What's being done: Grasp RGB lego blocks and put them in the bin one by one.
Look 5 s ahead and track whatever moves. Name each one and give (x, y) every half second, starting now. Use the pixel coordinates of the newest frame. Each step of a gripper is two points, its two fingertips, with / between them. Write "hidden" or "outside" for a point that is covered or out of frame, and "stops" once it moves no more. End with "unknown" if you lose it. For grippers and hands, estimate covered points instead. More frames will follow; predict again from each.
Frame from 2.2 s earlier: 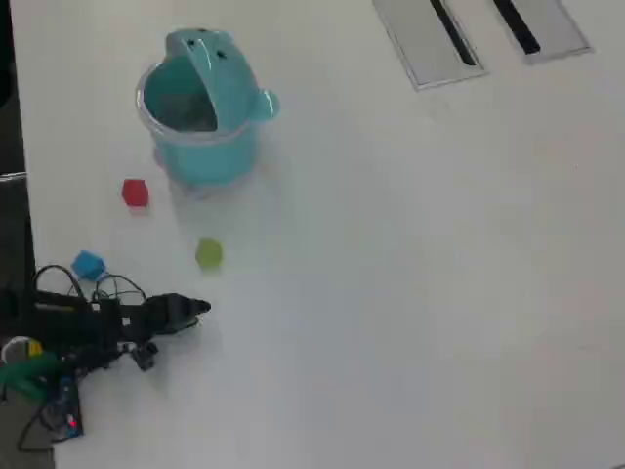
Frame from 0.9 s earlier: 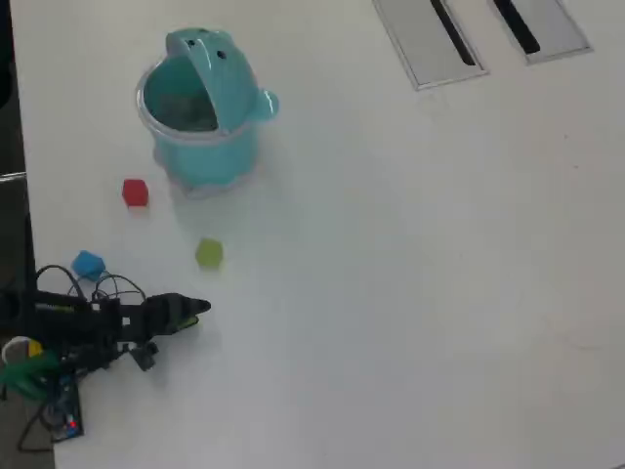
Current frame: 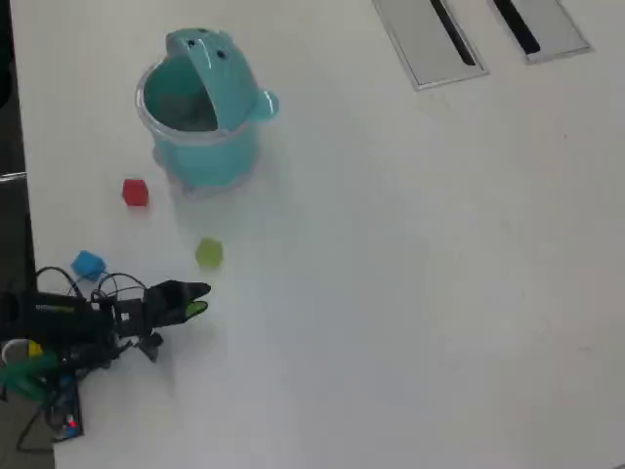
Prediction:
gripper: (211, 288)/(207, 300) (208, 262)/(213, 279) (184, 206)/(200, 225) (161, 147)/(182, 168) (99, 153)/(124, 164) (67, 171)/(92, 173) (94, 177)/(116, 179) (111, 196)/(131, 198) (118, 184)/(138, 186) (120, 188)/(139, 189) (127, 186)/(140, 187)

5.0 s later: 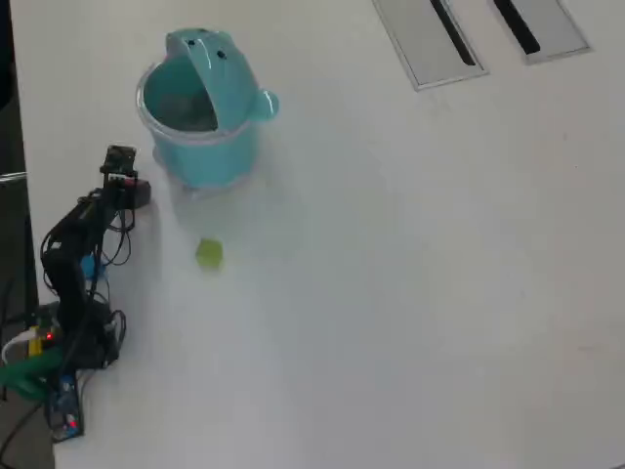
red block: (135, 191) (125, 187) (120, 164) (116, 111) (128, 71) (148, 60) hidden hidden hidden hidden hidden
gripper: (127, 186)/(140, 187) (117, 181)/(132, 182) (111, 157)/(127, 160) (84, 74)/(103, 77) (118, 55)/(135, 58) (147, 50)/(163, 55) (148, 51)/(168, 57) (137, 64)/(158, 71) (145, 116)/(167, 126) (168, 146)/(190, 161) (193, 171)/(210, 190)

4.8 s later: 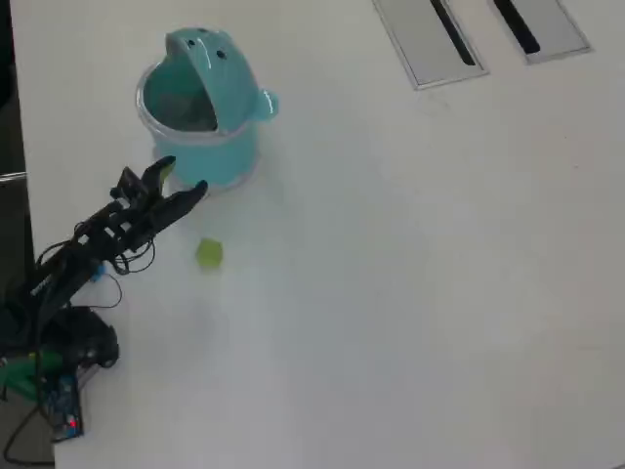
gripper: (183, 158)/(202, 176) (200, 182)/(215, 202) (204, 216)/(218, 235) (200, 229)/(214, 247) (190, 218)/(207, 233) (193, 229)/(209, 244) (200, 230)/(215, 245) (207, 228)/(222, 243) (210, 232)/(225, 247) (207, 240)/(221, 256) (204, 241)/(217, 258)

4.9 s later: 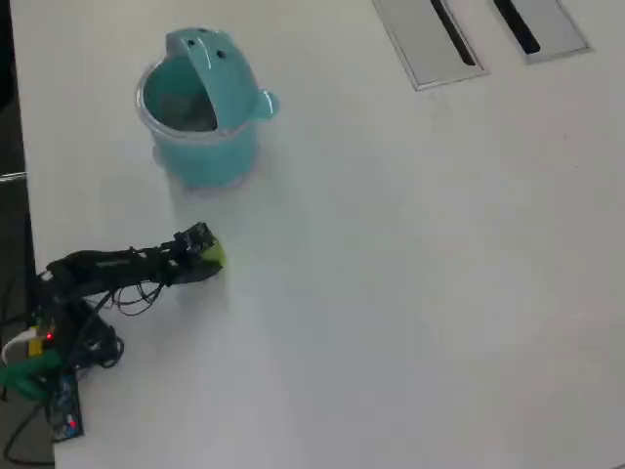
green block: (213, 253) (219, 249) (211, 228) (185, 178) (169, 134) (156, 92) (194, 120) (201, 125) stops
gripper: (203, 241)/(216, 259) (217, 238)/(223, 250) (215, 214)/(222, 227) (179, 157)/(192, 169) (142, 83)/(159, 90) (148, 79)/(164, 85) (141, 70)/(166, 80) (137, 130)/(161, 139) (109, 192)/(133, 195) (83, 227)/(109, 227) (81, 256)/(107, 254)

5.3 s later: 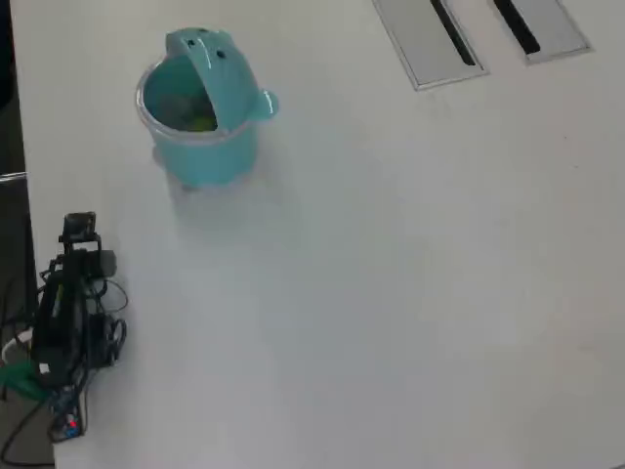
blue block: hidden hidden hidden hidden hidden hidden hidden (143, 79) (163, 81) hidden hidden
gripper: (80, 265)/(105, 262) (72, 266)/(98, 264) (71, 265)/(96, 263) (64, 259)/(89, 255) (73, 257)/(90, 254) (59, 213)/(77, 212) (71, 123)/(90, 125) (131, 63)/(148, 67) (165, 68)/(185, 75) (152, 68)/(177, 76) (145, 90)/(171, 105)

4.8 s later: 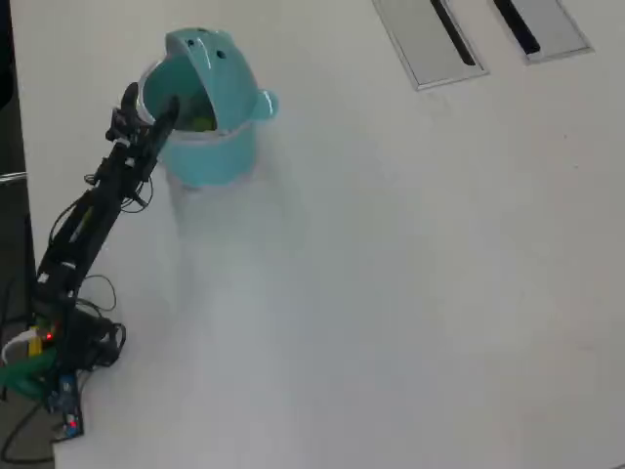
gripper: (142, 81)/(169, 92) (142, 107)/(169, 125) (173, 159)/(193, 181) (206, 224)/(220, 242) (196, 255)/(207, 272) (192, 262)/(203, 278) (210, 288)/(206, 304) (208, 296)/(199, 312) stops

